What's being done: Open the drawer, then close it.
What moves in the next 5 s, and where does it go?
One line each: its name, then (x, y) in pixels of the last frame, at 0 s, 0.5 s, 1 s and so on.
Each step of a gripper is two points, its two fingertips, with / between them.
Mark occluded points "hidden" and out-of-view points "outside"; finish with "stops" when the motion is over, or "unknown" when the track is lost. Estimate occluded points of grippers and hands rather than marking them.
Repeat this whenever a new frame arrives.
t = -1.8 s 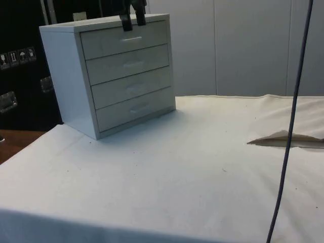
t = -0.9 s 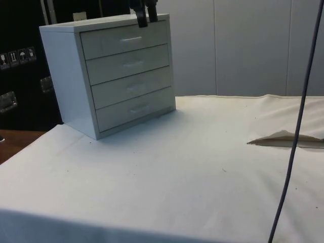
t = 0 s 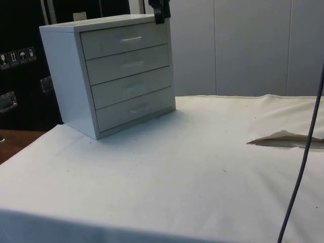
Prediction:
black two-finger gripper: (160, 23)/(166, 17) (158, 22)/(163, 17) (154, 23)/(156, 17) (155, 23)/(155, 18) (156, 25)/(152, 19) (155, 27)/(148, 21) (154, 30)/(145, 22) (155, 31)/(144, 23) (156, 34)/(143, 26) (153, 39)/(140, 29) (150, 43)/(136, 31)

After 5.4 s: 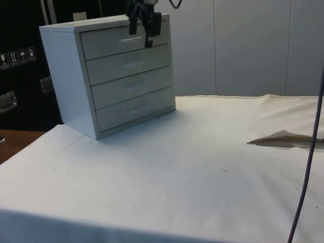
black two-finger gripper: (148, 47)/(133, 33) (149, 51)/(131, 37) (150, 52)/(131, 38) (151, 53)/(131, 38) (151, 55)/(132, 38) (146, 53)/(134, 41) (140, 49)/(138, 47) (141, 49)/(138, 47) (141, 50)/(138, 48) (141, 49)/(139, 47) (142, 46)/(139, 44)

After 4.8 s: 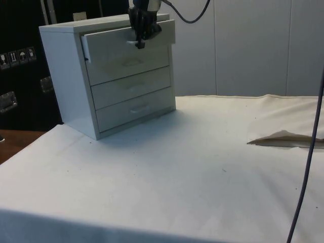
white drawer with handle: (129, 41) (129, 38) (131, 40) (133, 41) (134, 41) (136, 41) (138, 40) (141, 42) (142, 42) (141, 53) (141, 57)
black two-finger gripper: (141, 48)/(138, 46) (143, 44)/(140, 42) (147, 46)/(144, 44) (150, 47)/(147, 45) (152, 47)/(149, 45) (156, 46)/(153, 44) (160, 46)/(157, 44) (165, 48)/(162, 46) (168, 48)/(164, 46) (172, 50)/(162, 44) (181, 53)/(162, 44)

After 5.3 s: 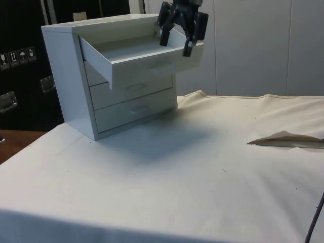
white drawer with handle: (141, 58) (141, 58) (141, 58) (141, 58) (141, 58) (141, 58) (141, 58) (141, 58) (140, 55) (137, 48) (135, 41)
black two-finger gripper: (186, 55)/(163, 45) (193, 69)/(168, 58) (194, 72)/(168, 60) (193, 79)/(166, 66) (192, 83)/(166, 68) (185, 80)/(171, 72) (174, 75)/(172, 73) (165, 66)/(162, 64) (157, 56)/(154, 54) (150, 43)/(147, 41) (143, 32)/(141, 31)

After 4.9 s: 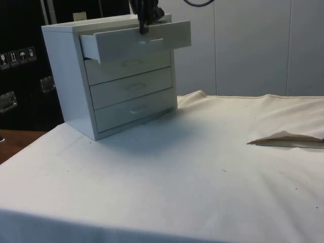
white drawer with handle: (136, 42) (132, 41) (129, 40) (128, 40) stops
black two-finger gripper: (145, 33)/(142, 31) (137, 31)/(135, 29) (134, 30)/(132, 29) (133, 31)/(131, 29) (133, 31)/(131, 29) (133, 31)/(131, 29) (134, 32)/(132, 31) (136, 34)/(134, 32) (138, 37)/(136, 35) (141, 41)/(139, 39) (145, 46)/(143, 44)

